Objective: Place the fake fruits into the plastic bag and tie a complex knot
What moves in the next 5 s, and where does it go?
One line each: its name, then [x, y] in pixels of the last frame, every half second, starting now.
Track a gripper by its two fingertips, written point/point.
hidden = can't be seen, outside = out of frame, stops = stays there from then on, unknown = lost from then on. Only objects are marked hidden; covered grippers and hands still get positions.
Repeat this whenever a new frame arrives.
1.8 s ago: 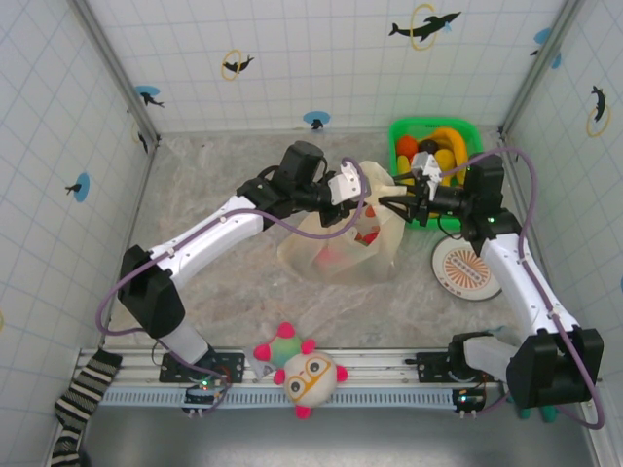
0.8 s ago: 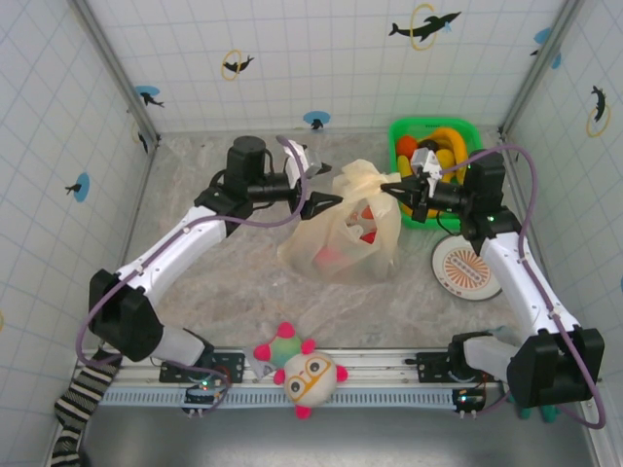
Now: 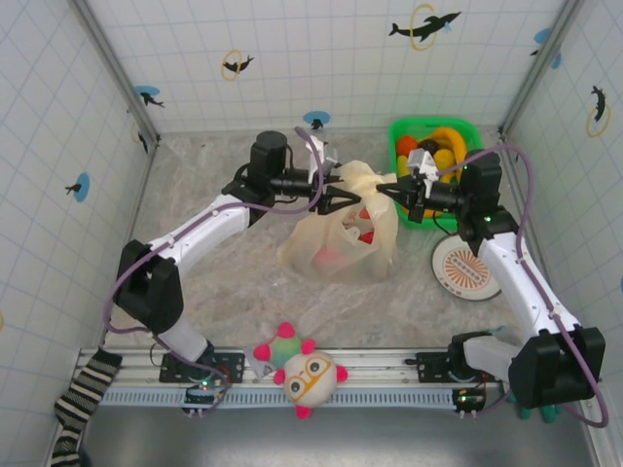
robot's left gripper: [358, 179]/[360, 200] [366, 191]/[366, 194] [364, 191]/[365, 196] [364, 192]/[364, 193] [361, 188]/[362, 188] [366, 197]/[366, 197] [362, 203]/[362, 203] [358, 205]/[358, 205] [357, 208]/[357, 209] [358, 209]/[358, 209] [355, 203]/[356, 220]
robot's right gripper: [377, 187]/[377, 186] [376, 187]/[376, 187] [376, 191]/[376, 190] [376, 191]/[376, 191] [393, 185]/[411, 158] [381, 145]/[403, 139] [363, 186]/[385, 173] [379, 188]/[399, 173] [378, 222]/[392, 186] [363, 220]/[368, 197] [366, 206]/[366, 206]

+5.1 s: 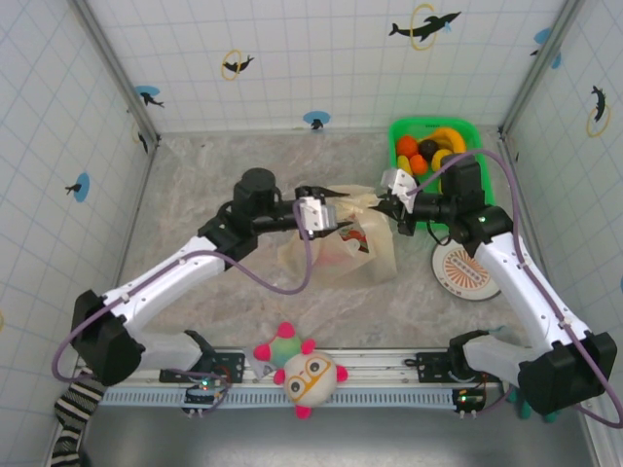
robot's left gripper: [349, 197]/[351, 222] [326, 141]/[339, 167] [348, 162]/[356, 183] [357, 176]/[361, 200] [356, 181]/[360, 207] [357, 192]/[361, 218] [355, 203]/[358, 223] [354, 211]/[355, 219] [353, 213]/[353, 213] stops
robot's right gripper: [367, 205]/[367, 204] [367, 201]/[367, 201] [367, 201]/[367, 200] [365, 203]/[365, 203] [365, 202]/[365, 202] [364, 202]/[364, 202] [365, 205]/[365, 205] [365, 205]/[365, 204] [368, 222]/[374, 201] [367, 229]/[380, 185] [357, 224]/[363, 196]

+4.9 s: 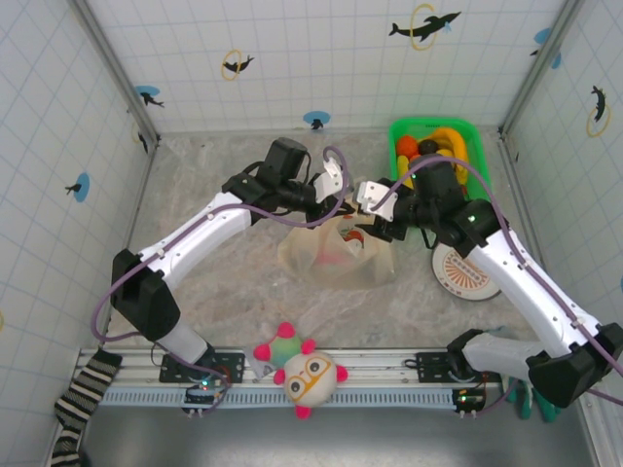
robot's left gripper: [353, 212]/[353, 212] [350, 214]/[350, 214] [348, 215]/[348, 215] [340, 207]/[344, 228] [337, 218]/[337, 219] [338, 213]/[338, 213] [335, 208]/[337, 215] [323, 161]/[331, 180] [350, 178]/[352, 192] [349, 195]/[350, 210] [353, 201]/[352, 223]
robot's right gripper: [357, 225]/[364, 195] [355, 212]/[358, 199] [355, 207]/[357, 200] [358, 209]/[359, 208] [362, 203]/[362, 202] [366, 204]/[366, 204] [374, 200]/[374, 199] stops

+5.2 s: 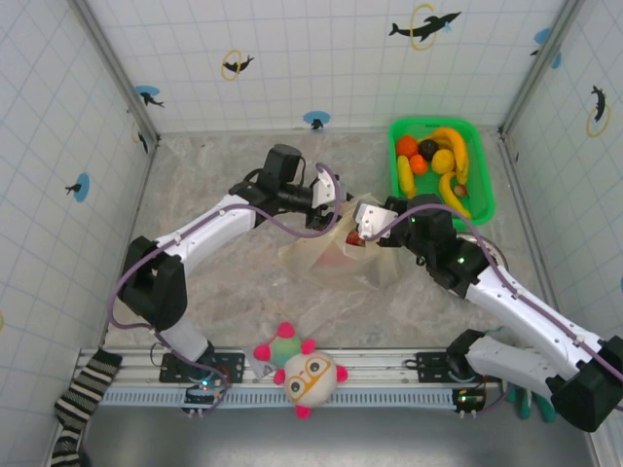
robot's left gripper: [354, 202]/[353, 223] [356, 205]/[356, 210] [352, 202]/[352, 203] [352, 202]/[352, 203] [352, 202]/[352, 202] [327, 189]/[331, 212] [336, 209]/[338, 229] [330, 212]/[336, 233] [299, 199]/[310, 216] [328, 225]/[332, 233] [342, 232]/[346, 238]
robot's right gripper: [370, 205]/[370, 204] [369, 205]/[369, 204] [368, 205]/[368, 204] [363, 216]/[372, 196] [358, 207]/[360, 202] [359, 200]/[359, 199] [354, 214]/[355, 214] [340, 217]/[341, 216] [339, 214]/[339, 213] [340, 217]/[341, 216] [341, 219]/[341, 218]

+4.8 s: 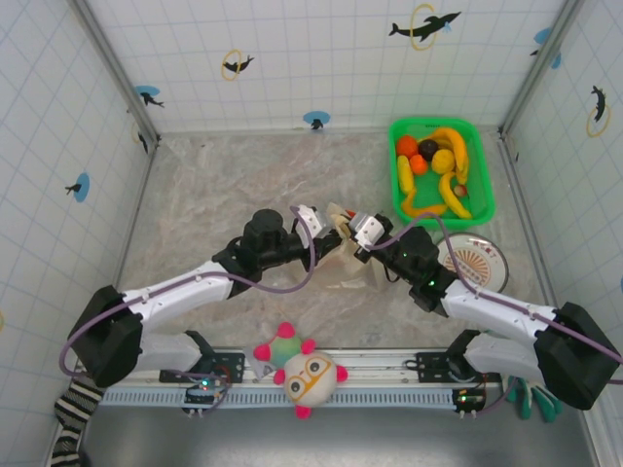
robot's left gripper: [341, 234]/[344, 240] [332, 225]/[339, 236] [301, 209]/[314, 220] [322, 208]/[327, 207] [331, 215]/[336, 214] [336, 216]/[339, 215] [339, 217]/[340, 216] stops
robot's right gripper: [341, 217]/[341, 217] [343, 222]/[343, 221] [344, 221]/[345, 221] [343, 223]/[343, 222] [343, 223]/[343, 222] [343, 223]/[343, 223] [342, 224]/[343, 223] [340, 232]/[350, 219] [362, 243]/[388, 215] [378, 252]/[393, 235] [367, 248]/[382, 230]

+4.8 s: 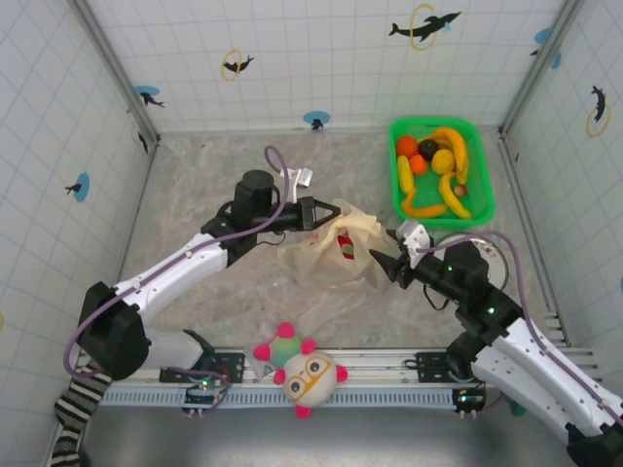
robot's left gripper: [339, 212]/[340, 212] [339, 212]/[340, 212] [339, 211]/[339, 211] [325, 200]/[325, 200] [302, 197]/[303, 197] [304, 201]/[309, 201] [297, 202]/[304, 204] [299, 211]/[311, 218] [297, 228]/[313, 246] [311, 222]/[325, 241] [327, 236]/[327, 236]
robot's right gripper: [371, 250]/[386, 233] [368, 241]/[380, 227] [372, 232]/[373, 231] [383, 232]/[384, 231] [391, 237]/[391, 237] [387, 251]/[412, 225] [369, 237]/[389, 196] [361, 234]/[374, 198] [353, 230]/[363, 200] [359, 211]/[359, 210] [350, 209]/[351, 208]

